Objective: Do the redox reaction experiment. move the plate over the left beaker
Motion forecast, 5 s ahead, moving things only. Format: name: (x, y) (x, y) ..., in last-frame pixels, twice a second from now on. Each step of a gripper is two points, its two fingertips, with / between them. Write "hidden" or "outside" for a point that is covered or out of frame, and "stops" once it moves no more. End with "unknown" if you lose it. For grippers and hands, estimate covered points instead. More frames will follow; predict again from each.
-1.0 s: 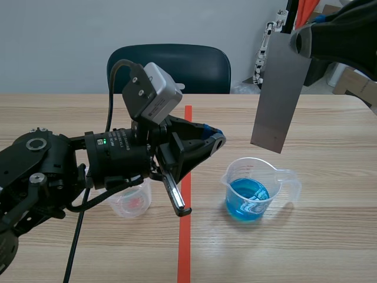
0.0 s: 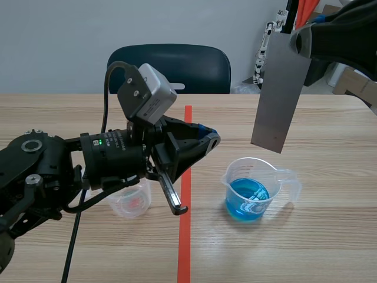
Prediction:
metal plate with red tag: (279, 90) (279, 90) (278, 91) (262, 97) (223, 102) (177, 102) (133, 105) (104, 120) (82, 137) (67, 106) (73, 107)
robot's left gripper: (214, 135)/(214, 135) (165, 141)/(165, 141) (99, 146)/(132, 177) (52, 183)/(100, 236) outside/(35, 267) outside outside outside outside outside outside
robot's right gripper: (300, 38)/(300, 38) (300, 39)/(300, 38) (300, 38)/(300, 38) (280, 51)/(281, 51) (246, 38)/(247, 37) (176, 46)/(177, 45) (129, 62)/(130, 62) (95, 81)/(96, 80) (69, 98)/(70, 97) (57, 59)/(58, 59) (62, 61)/(64, 60)

